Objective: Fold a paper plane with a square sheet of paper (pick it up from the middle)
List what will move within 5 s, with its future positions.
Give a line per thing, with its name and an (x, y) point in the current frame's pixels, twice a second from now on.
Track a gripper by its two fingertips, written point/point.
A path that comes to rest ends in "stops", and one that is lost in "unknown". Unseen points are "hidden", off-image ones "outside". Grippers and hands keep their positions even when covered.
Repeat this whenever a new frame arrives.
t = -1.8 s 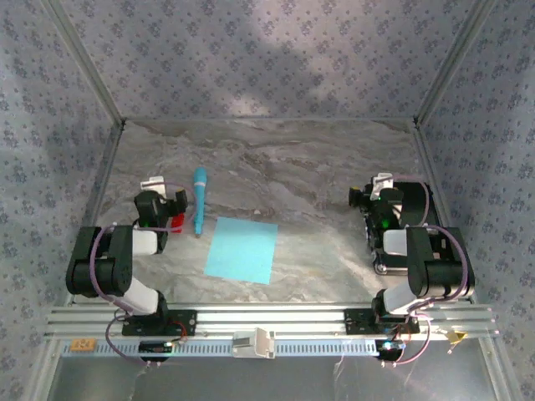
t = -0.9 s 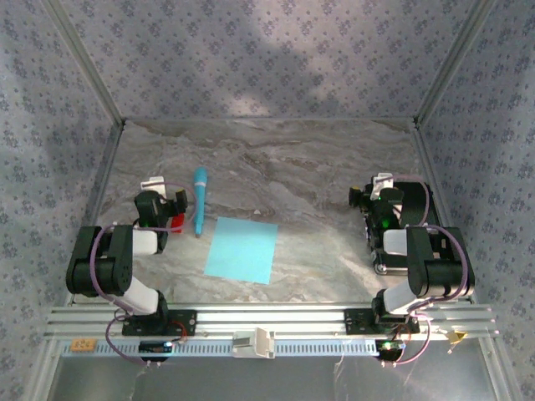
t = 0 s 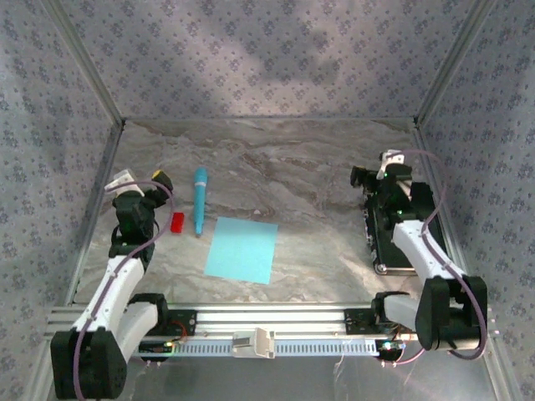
light blue square paper: (242, 250) (242, 250) (242, 250) (242, 250) (245, 248) (251, 246) (257, 244) stops
robot's left gripper: (131, 189)/(158, 174) (195, 202)/(218, 193) (230, 229)/(257, 232) (236, 241)/(263, 244) (242, 243)/(268, 244) (257, 232)/(283, 233) (239, 224)/(268, 227) (240, 235)/(268, 238) stops
robot's right gripper: (360, 168)/(390, 172) (329, 190)/(352, 199) (313, 205)/(335, 214) (318, 213)/(339, 226) (322, 213)/(343, 226) (329, 215)/(351, 227) (324, 209)/(345, 219) (316, 217)/(338, 229) (310, 217)/(332, 228) (308, 220)/(331, 230) (308, 221)/(331, 231)

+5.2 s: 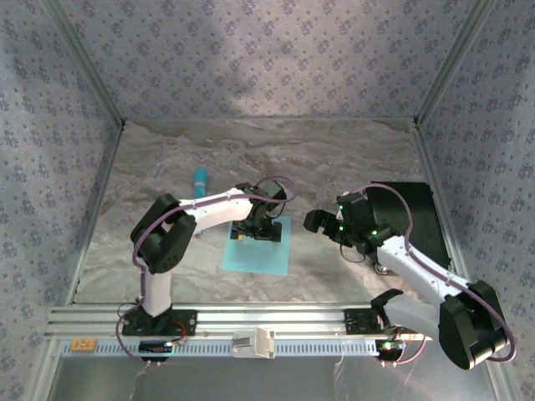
light blue square paper: (257, 244) (257, 244) (257, 243) (258, 243) (258, 241) (265, 237) (288, 220) (287, 226) (283, 231) (280, 231) (278, 232)
robot's left gripper: (243, 238)/(271, 240) (243, 240)/(271, 242) (243, 240)/(271, 242) (247, 240)/(271, 242) (251, 238)/(265, 239) (258, 232)/(268, 232) (280, 218)/(288, 214) (280, 225)/(288, 221) (274, 231)/(282, 226) (268, 230)/(283, 226) (259, 230)/(274, 228)
robot's right gripper: (308, 222)/(331, 231) (309, 221)/(333, 232) (315, 224)/(340, 236) (318, 221)/(345, 234) (323, 223)/(349, 237) (323, 220)/(346, 232) (324, 210)/(346, 221) (322, 213)/(341, 225) (318, 218)/(335, 228) (310, 218)/(325, 224) (300, 225)/(314, 229)

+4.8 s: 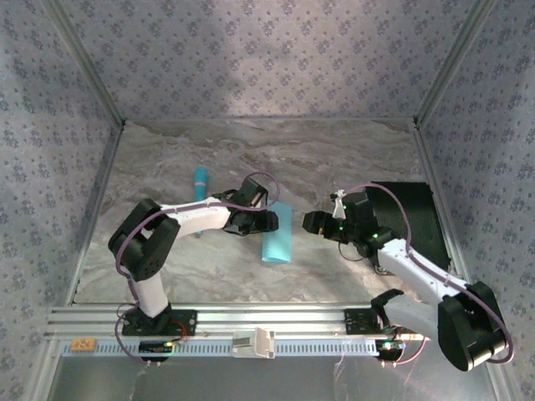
robot's right gripper: (303, 221)/(317, 226) (300, 229)/(312, 233) stops

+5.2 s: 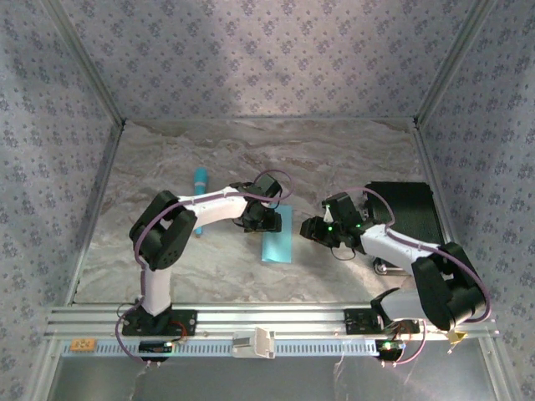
robot's right gripper: (302, 232)/(312, 236) (294, 229)/(298, 231) (283, 228)/(283, 228) (284, 230)/(284, 230) (287, 229)/(287, 229) (287, 230)/(287, 230) (286, 229)/(286, 229) (306, 211)/(307, 212) (315, 221)/(316, 222) (304, 228)/(305, 229) (300, 226)/(300, 226)

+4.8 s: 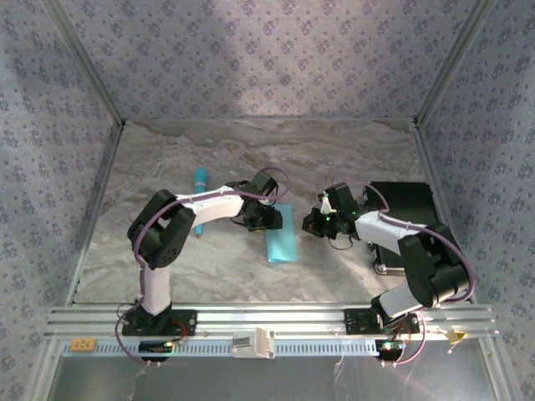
robot's left gripper: (264, 229)/(277, 228) (264, 229)/(277, 228) (264, 230)/(277, 228) (264, 230)/(277, 229) (264, 229)/(278, 228) (268, 217)/(280, 214) (278, 223)/(278, 223) (274, 230)/(274, 230) (271, 231)/(271, 231) (269, 222)/(269, 222) (272, 214)/(272, 214)
robot's right gripper: (302, 227)/(303, 227) (290, 226)/(290, 226) (286, 230)/(286, 230) stops

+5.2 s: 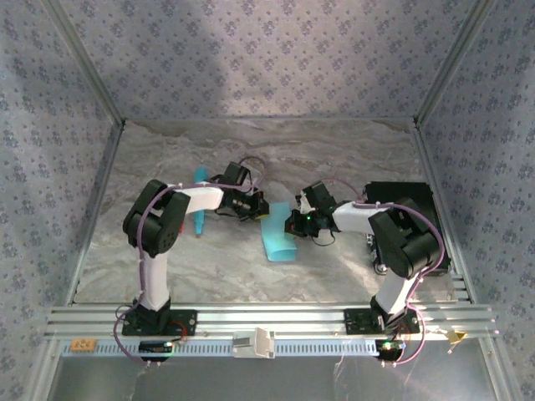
robot's left gripper: (269, 214)/(269, 214) (267, 213)/(267, 213) (262, 204)/(262, 204) (262, 196)/(262, 196) (268, 227)/(268, 227) (267, 230)/(267, 230) (270, 231)/(270, 231) (267, 241)/(267, 241) (273, 235)/(273, 235) (269, 246)/(269, 246) (269, 241)/(269, 241)

